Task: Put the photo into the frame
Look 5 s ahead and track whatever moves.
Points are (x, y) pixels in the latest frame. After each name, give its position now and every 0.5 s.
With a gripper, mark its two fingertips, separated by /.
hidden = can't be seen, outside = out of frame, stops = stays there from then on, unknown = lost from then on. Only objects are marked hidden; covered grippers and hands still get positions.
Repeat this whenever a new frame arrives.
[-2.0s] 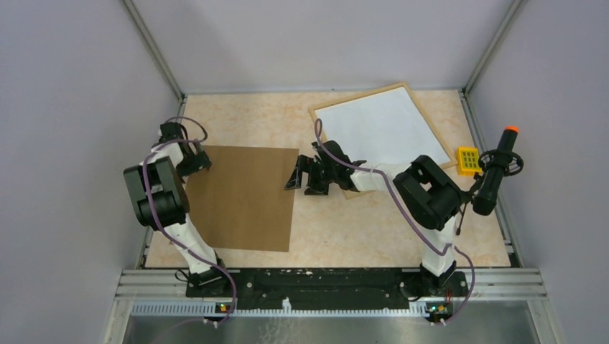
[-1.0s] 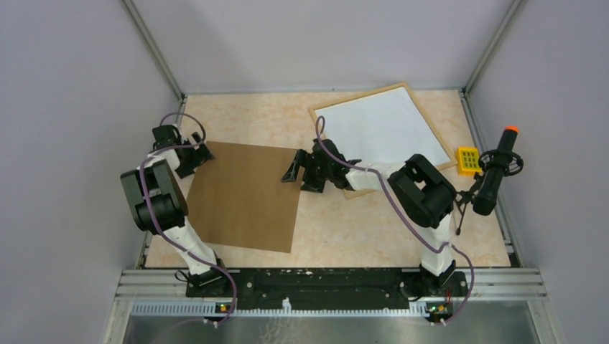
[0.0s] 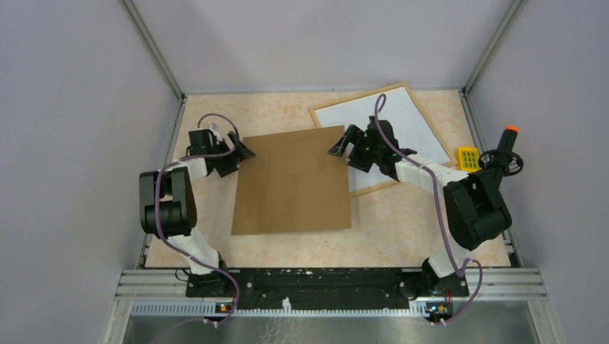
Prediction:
brown backing board: (292, 181) (314, 186) (318, 189) (317, 188) (325, 178) (340, 147) (387, 86) (424, 84) (416, 89) (396, 105) (372, 107)
wooden picture frame with white photo: (380, 138) (380, 138) (380, 138) (380, 138) (380, 138) (380, 138) (380, 138) (380, 138) (378, 140) (366, 151) (349, 165)
robot's left gripper: (240, 168)/(255, 155) (256, 173)/(270, 160) (259, 176)/(272, 164) (259, 177)/(272, 164) (269, 192)/(278, 178) (256, 186)/(270, 174) (299, 167)/(315, 158) (333, 173)/(344, 169) (334, 170)/(337, 169) (315, 181)/(315, 181) (279, 199)/(303, 196)
robot's right gripper: (328, 152)/(346, 162) (347, 162)/(365, 168) (353, 166)/(369, 172) (355, 165)/(365, 171) (343, 147)/(346, 150) (358, 121)/(358, 121) (446, 38)/(447, 38) (445, 67)/(446, 67) (436, 71)/(437, 71) (417, 87)/(418, 87) (372, 100)/(372, 100)

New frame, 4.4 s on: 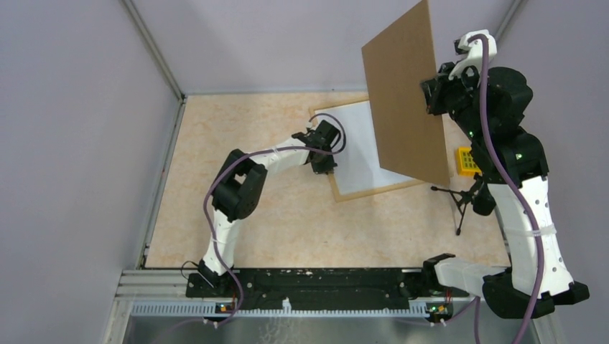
brown backing board: (405, 99) (377, 110) (359, 102) (344, 111) (334, 123) (329, 112) (336, 115) (329, 141) (323, 157) (315, 163) (315, 163)
wooden picture frame with white photo: (374, 144) (351, 163) (345, 167) stops
robot's left gripper: (329, 172)/(329, 172) (288, 200)/(302, 198) (295, 144)/(314, 142) (315, 103)/(322, 80) (303, 111)/(308, 98) (300, 112)/(300, 112) (285, 123)/(285, 123) (279, 146)/(279, 146) (273, 155)/(273, 155) (262, 175)/(266, 165) (269, 197)/(274, 186)
robot's right gripper: (424, 80)/(424, 80) (375, 100)/(376, 100) (370, 84)/(370, 83) (345, 101)/(345, 101) (320, 114)/(320, 114) (313, 121)/(316, 112) (312, 148)/(334, 117) (382, 57)/(427, 47) (344, 98)/(377, 84) (340, 96)/(371, 84) (340, 97)/(371, 84)

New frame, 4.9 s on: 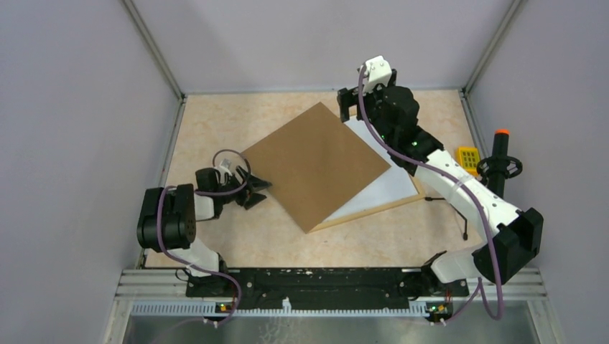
brown backing board: (315, 163) (315, 163) (317, 159) (309, 150) (318, 153) (328, 156) (338, 160) stops
robot's left gripper: (265, 196)/(271, 183) (281, 192)/(282, 187) (282, 179)/(282, 179) (269, 158)/(269, 158) (271, 159)/(271, 159) (289, 160)/(289, 160) (294, 159)/(294, 159) (292, 158)/(292, 158) (292, 161)/(292, 161) stops

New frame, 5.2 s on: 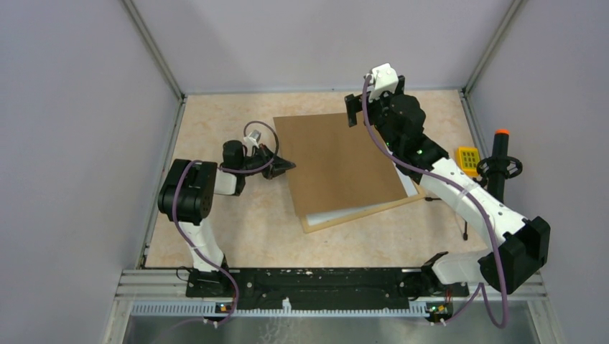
robot's left gripper: (295, 164)/(295, 164) (301, 164)/(301, 164) (301, 167)/(301, 167) (300, 169)/(300, 169) (299, 169)/(299, 169) (300, 169)/(300, 169) (302, 167)/(302, 167) (302, 168)/(304, 166) (294, 172)/(302, 167) (287, 175)/(299, 172) (282, 173)/(296, 171)
robot's right gripper: (349, 100)/(381, 88) (349, 100)/(381, 88) (346, 100)/(374, 92) (397, 147)/(415, 147) (411, 147)/(421, 149) (410, 154)/(413, 155) (403, 154)/(405, 154) (404, 153)/(406, 154) (399, 154)/(401, 155) (394, 155)/(396, 156) (393, 155)/(395, 156)

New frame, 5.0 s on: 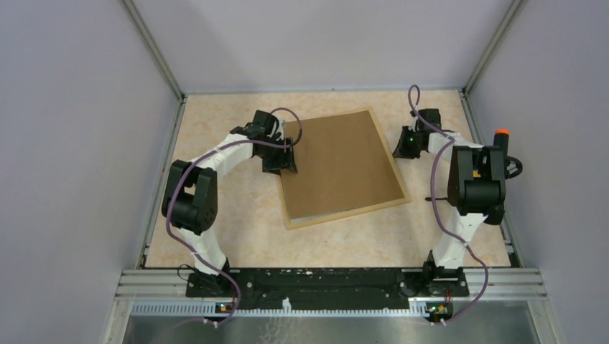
brown backing board: (336, 163) (335, 164) (335, 164) (335, 163) (335, 160) (332, 160) (330, 161) (329, 161) (328, 161) (327, 161) (327, 182)
wooden picture frame with white photo: (335, 164) (335, 164) (335, 164) (335, 164) (334, 162) (332, 161) (330, 162) (329, 162) (328, 162) (327, 162) (327, 182)
robot's left gripper: (282, 173)/(297, 171) (277, 164)/(292, 162) (280, 178)/(295, 174) (283, 180)/(295, 176) (284, 171)/(295, 168) (282, 173)/(296, 171) (274, 173)/(296, 172) (287, 193)/(302, 190) (276, 181)/(297, 178) (273, 195)/(290, 186) (307, 241)/(324, 237)
robot's right gripper: (393, 155)/(395, 156) (392, 155)/(394, 156) (392, 155)/(394, 156) (392, 155)/(394, 156) (393, 153)/(395, 154) (392, 153)/(394, 154) (389, 154)/(391, 155) (388, 154)/(390, 155) (387, 154)/(390, 155) (384, 151)/(387, 152) (363, 138)/(368, 139)

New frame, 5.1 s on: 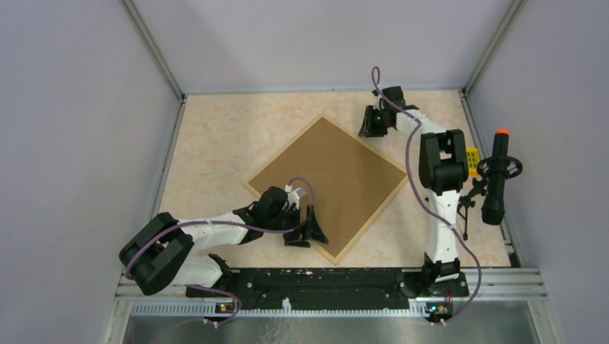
robot's left gripper: (311, 243)/(327, 239) (278, 178)/(299, 176) (260, 159)/(278, 149) (260, 179)/(277, 170) (251, 188)/(268, 181) (255, 210)/(273, 203) (256, 215)/(276, 208) (257, 217)/(278, 210) (253, 212)/(275, 205) (256, 213)/(277, 207) (269, 204)/(282, 198)
robot's right gripper: (360, 135)/(365, 136) (364, 145)/(379, 145) (373, 191)/(388, 195) (376, 184)/(390, 188) (375, 172)/(389, 175) (375, 174)/(390, 177) (376, 189)/(391, 192) (370, 190)/(384, 193) (369, 190)/(383, 192) (369, 189)/(383, 192) (375, 184)/(390, 187)

